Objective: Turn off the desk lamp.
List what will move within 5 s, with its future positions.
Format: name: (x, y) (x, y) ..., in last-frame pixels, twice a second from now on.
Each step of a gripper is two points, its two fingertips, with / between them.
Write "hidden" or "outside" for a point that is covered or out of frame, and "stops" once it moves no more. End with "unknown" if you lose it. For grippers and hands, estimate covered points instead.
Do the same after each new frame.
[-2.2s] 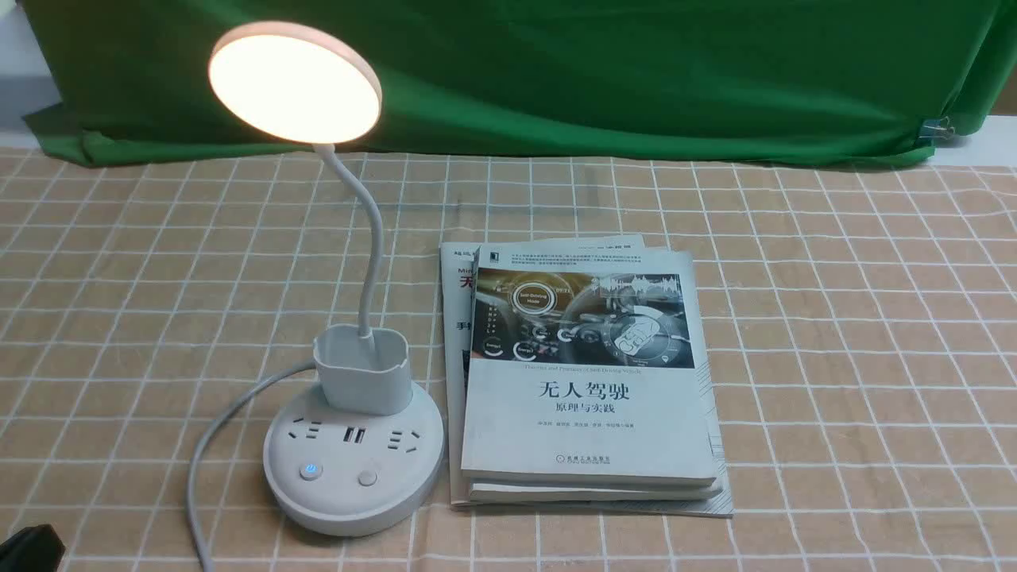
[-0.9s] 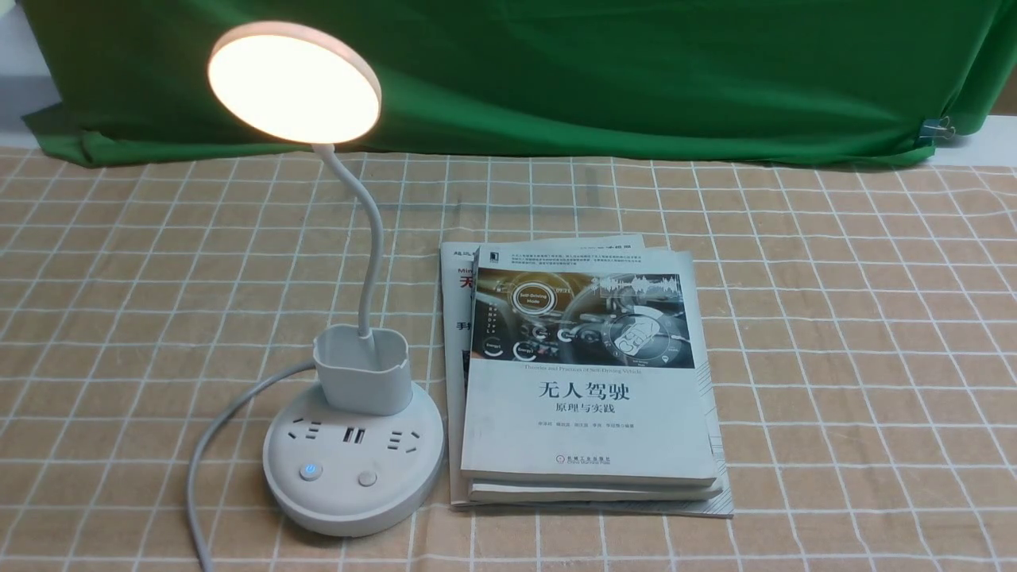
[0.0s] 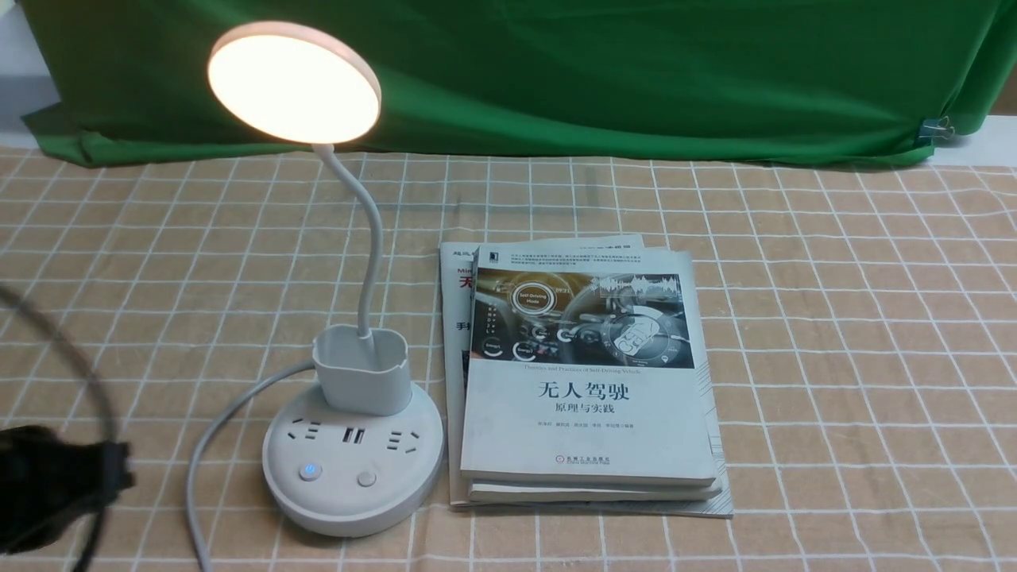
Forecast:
robot's left gripper: (89, 480)/(90, 480) (339, 498)/(340, 498) (363, 485)/(363, 485) (373, 498)/(373, 498) (380, 488)/(380, 488) (379, 474)/(380, 474) (375, 475)/(376, 475) (385, 486)/(386, 487) (378, 490)/(378, 491) (392, 489)/(393, 489) (392, 479)/(392, 479)

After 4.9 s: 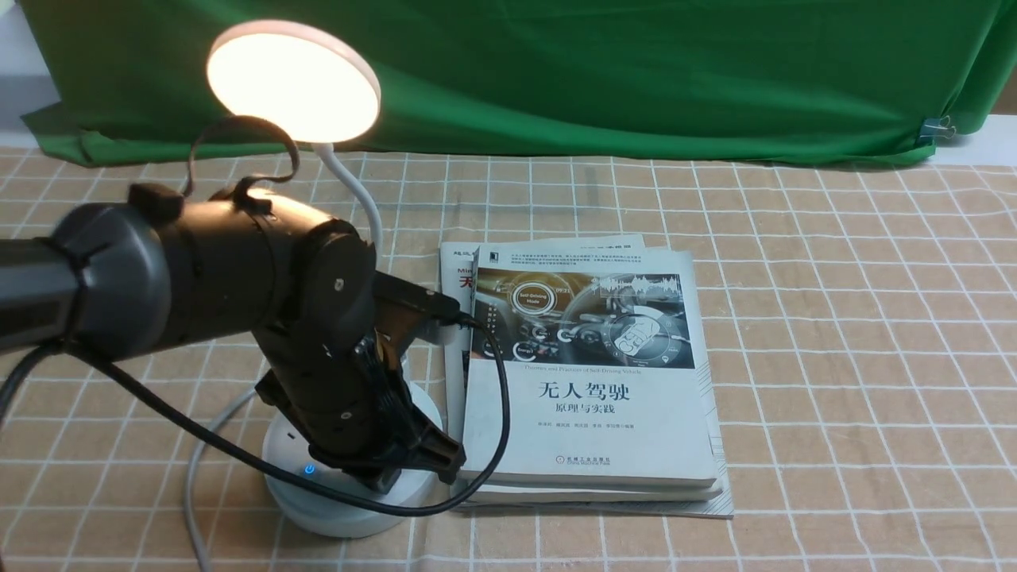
robot's left gripper: (392, 488)/(393, 488) (379, 483)/(380, 483) (378, 472)/(378, 473) (375, 470)/(376, 470) (378, 479)/(378, 480) (371, 451)/(372, 451) (380, 488)/(380, 489) (375, 465)/(375, 465) (321, 446)/(321, 446) (196, 503)/(196, 504) (185, 538)/(186, 539)

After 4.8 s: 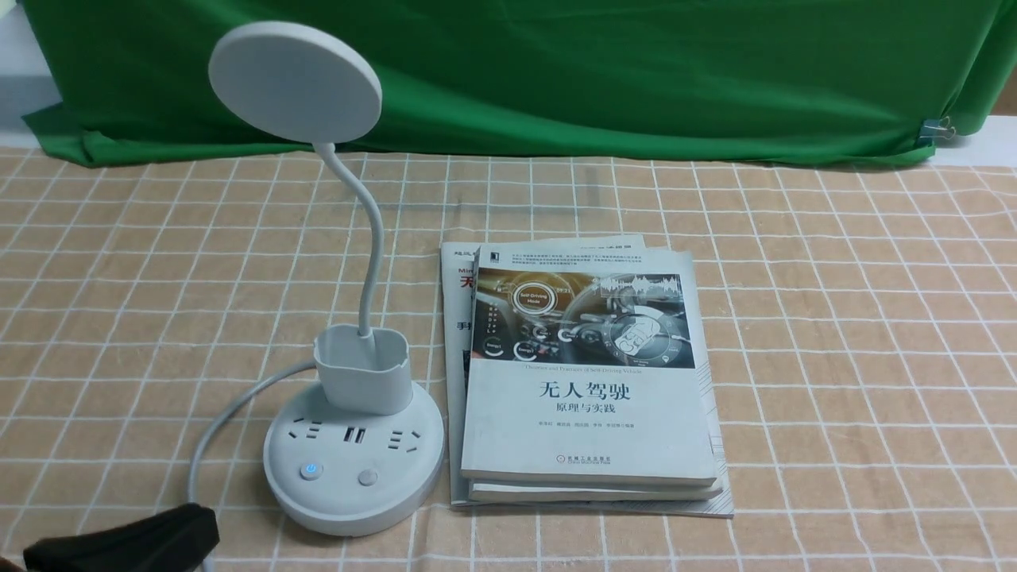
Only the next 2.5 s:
robot's left gripper: (190, 536)/(190, 537) (176, 531)/(177, 532) (1, 521)/(2, 521) (9, 547)/(10, 547) stops

